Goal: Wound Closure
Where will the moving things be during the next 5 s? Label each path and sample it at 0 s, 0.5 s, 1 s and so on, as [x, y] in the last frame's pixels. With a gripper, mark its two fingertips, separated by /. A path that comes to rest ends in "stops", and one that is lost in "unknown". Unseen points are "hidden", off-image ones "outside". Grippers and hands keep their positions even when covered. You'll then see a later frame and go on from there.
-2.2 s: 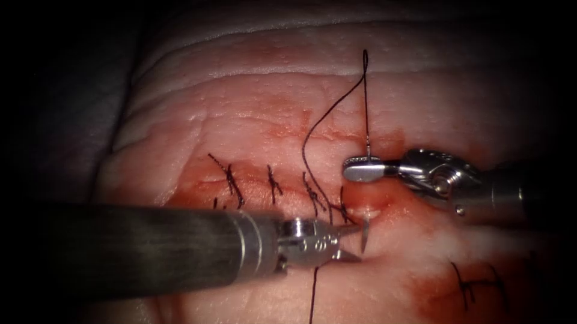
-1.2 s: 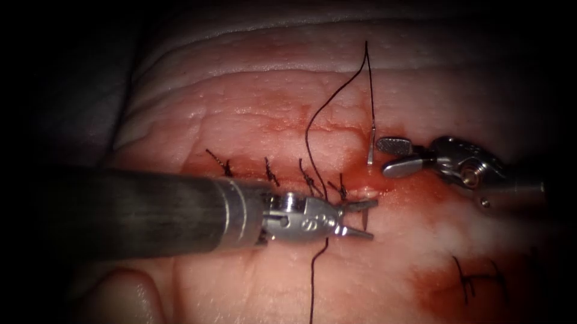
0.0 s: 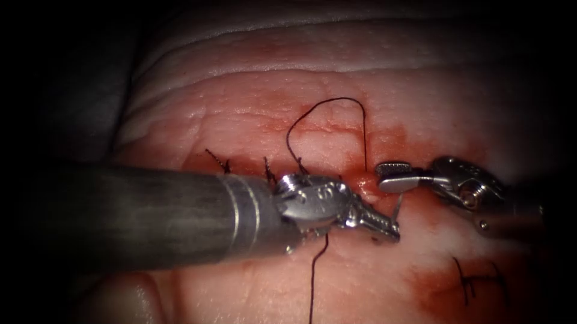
curved suture needle: [385, 221] [382, 181] [380, 141] [377, 101] [380, 154] [381, 169] [381, 174] [383, 184] [394, 184] [403, 185] [402, 191]
black suture thread: [317, 176] [325, 176] [333, 176] [341, 176] [341, 179] [341, 181] [341, 182] [341, 183] [346, 177] [350, 173] [350, 174]
left gripper: [399, 227]/[398, 239] [398, 196]/[396, 210] [396, 164]/[395, 181] [395, 133]/[393, 151] [395, 192]/[393, 207] [396, 207]/[395, 222] [397, 211]/[396, 226] [404, 211]/[399, 239] [385, 193]/[385, 224] [370, 190]/[370, 206] [363, 184]/[361, 192]
right gripper: [376, 168]/[379, 185] [385, 170]/[387, 185] [393, 172]/[395, 185] [402, 175]/[403, 184] [395, 151]/[406, 164] [383, 153]/[393, 162] [370, 161]/[377, 166] [364, 170]/[368, 171] [379, 157]/[383, 164] [392, 151]/[395, 161] [393, 152]/[395, 165]

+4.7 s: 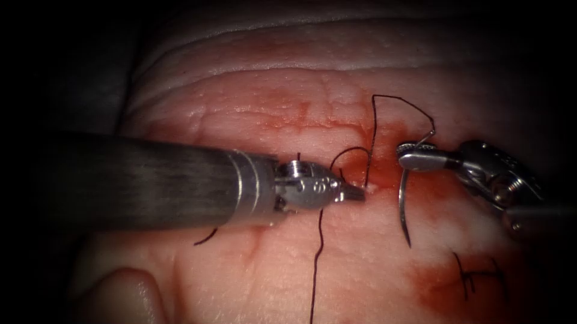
curved suture needle: [407, 186] [399, 193] [389, 162] [377, 160] [366, 169] [362, 184] [367, 182] [377, 177] [372, 177] [373, 173] [374, 169]
black suture thread: [352, 171] [349, 176] [344, 182] [340, 185] [337, 191] [337, 196] [339, 194] [341, 192] [339, 193] [340, 190] [340, 187]
left gripper: [365, 191]/[364, 199] [362, 179]/[359, 187] [352, 196]/[347, 203] [352, 199]/[347, 207] [353, 200]/[347, 209] [352, 194]/[349, 211] [352, 190]/[352, 220] [362, 212]/[363, 243] [369, 229]/[369, 259] [368, 232]/[369, 260] [368, 234]/[369, 261]
right gripper: [397, 149]/[399, 161] [390, 154]/[392, 167] [386, 126]/[385, 140] [379, 122]/[377, 136] [371, 131]/[368, 146] [368, 151]/[363, 165] [371, 151]/[368, 164] [374, 146]/[373, 160] [366, 148]/[365, 161] [365, 140]/[365, 153] [364, 132]/[365, 144]

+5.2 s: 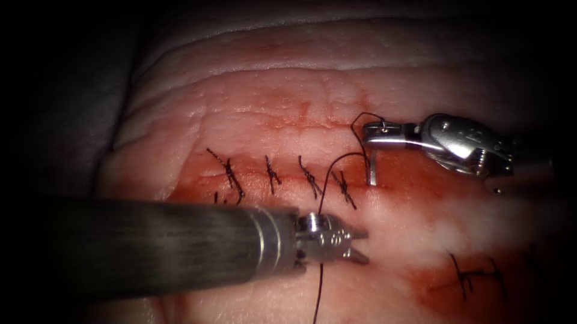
curved suture needle: [374, 167] [375, 164] [373, 166] [373, 189] [374, 204] [371, 185] [371, 184] [366, 196] [386, 206] [393, 225] [364, 154]
black suture thread: [341, 186] [340, 184] [339, 183] [336, 184] [334, 189] [331, 175] [331, 173] [326, 180] [329, 191] [335, 203] [341, 189]
left gripper: [368, 235]/[369, 262] [368, 236]/[369, 262] [369, 236]/[369, 262] [368, 236]/[368, 262] [364, 238]/[364, 264] [372, 207]/[371, 258] [395, 185]/[398, 229] [402, 205]/[406, 218] [415, 204]/[417, 217] [415, 223]/[414, 234] [390, 160]/[391, 178]
right gripper: [364, 129]/[365, 140] [362, 127]/[363, 137] [356, 136]/[359, 146] [352, 173]/[355, 178] [352, 191]/[356, 194] [371, 148]/[380, 169] [412, 140]/[417, 152] [402, 157]/[404, 164] [395, 161]/[395, 168] stops

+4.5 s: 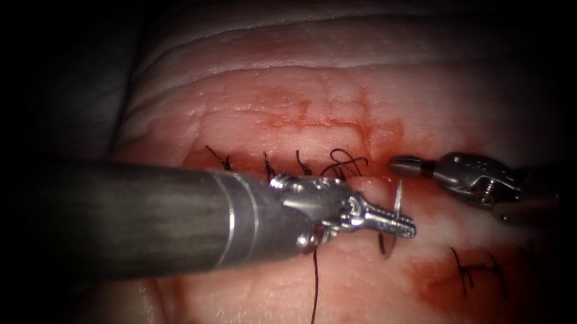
curved suture needle: [393, 225] [364, 154] [336, 84] [306, 22] [287, 67] [263, 129] [249, 157] [233, 181] [197, 204] [133, 195] [78, 164]
black suture thread: [335, 203] [341, 189] [346, 174] [351, 161] [348, 159] [339, 161] [334, 165] [327, 173] [312, 197] [279, 210] [247, 186]
left gripper: [415, 223]/[414, 234] [390, 160]/[391, 178] [366, 97]/[367, 122] [341, 35]/[344, 67] [321, 92]/[323, 122] [290, 172]/[293, 198] [273, 202]/[276, 226] [254, 229]/[258, 253] [215, 255]/[219, 279] [147, 242]/[152, 267] [88, 204]/[93, 229]
right gripper: [390, 161]/[390, 167] [390, 161]/[390, 168] [390, 162]/[390, 168] [391, 162]/[391, 169] [400, 153]/[395, 176] [399, 156]/[387, 194] [384, 175]/[372, 210] [373, 203]/[366, 223] [351, 260]/[349, 268] [327, 295]/[323, 322] [351, 236]/[343, 291]

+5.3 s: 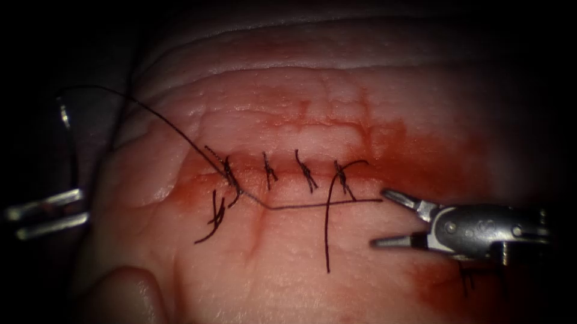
curved suture needle: [71, 157] [79, 159] [84, 160] [87, 160] [79, 131] [82, 130] [86, 136] [91, 143] [97, 151] [108, 164] [146, 201]
black suture thread: [243, 176] [247, 183] [251, 191] [255, 193] [258, 143] [260, 128] [262, 123] [265, 119] [267, 114] [274, 113] [296, 117]
left gripper: [82, 193]/[87, 218] [90, 195]/[96, 219] [96, 196]/[102, 219] [100, 195]/[106, 218] [93, 161]/[100, 182] [98, 162]/[104, 182] [103, 169]/[109, 190] [107, 176]/[113, 197] [115, 186]/[121, 208] [127, 201]/[134, 224] [166, 241]/[170, 261]
right gripper: [382, 192]/[371, 243] [370, 222]/[364, 247] [356, 254]/[353, 263] [352, 259]/[343, 300] [419, 208]/[405, 262] [416, 135]/[403, 164] [391, 125]/[385, 139] [372, 127]/[373, 132] [377, 113]/[378, 119] [382, 103]/[383, 108] [393, 93]/[392, 103]

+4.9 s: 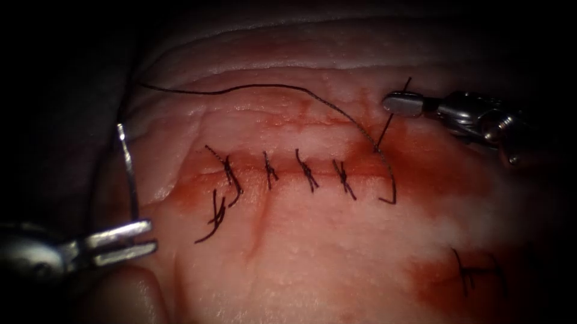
curved suture needle: [131, 184] [207, 265] [214, 275] [219, 284] [218, 285] [217, 282] [217, 278] [216, 273] [209, 278] [200, 285] [213, 283]
black suture thread: [288, 113] [326, 133] [320, 138] [315, 142] [313, 143] [312, 137] [311, 127] [311, 116] [314, 126] [318, 140] [334, 141]
left gripper: [151, 225]/[156, 247] [226, 307]/[226, 320] [208, 205]/[220, 260] [199, 121]/[219, 203] [231, 108]/[244, 158] [243, 101]/[250, 132] [240, 100]/[244, 119] [237, 98]/[237, 107] [250, 108]/[250, 116] [266, 121]/[268, 131] [292, 99]/[294, 109]
right gripper: [382, 99]/[384, 104] [436, 69]/[423, 97] [440, 74]/[428, 104] [443, 79]/[431, 110] [439, 84]/[427, 114] [437, 86]/[426, 115] [437, 86]/[426, 115] [436, 86]/[426, 115] [423, 99]/[415, 120] [405, 116]/[402, 127] [375, 131]/[373, 141]

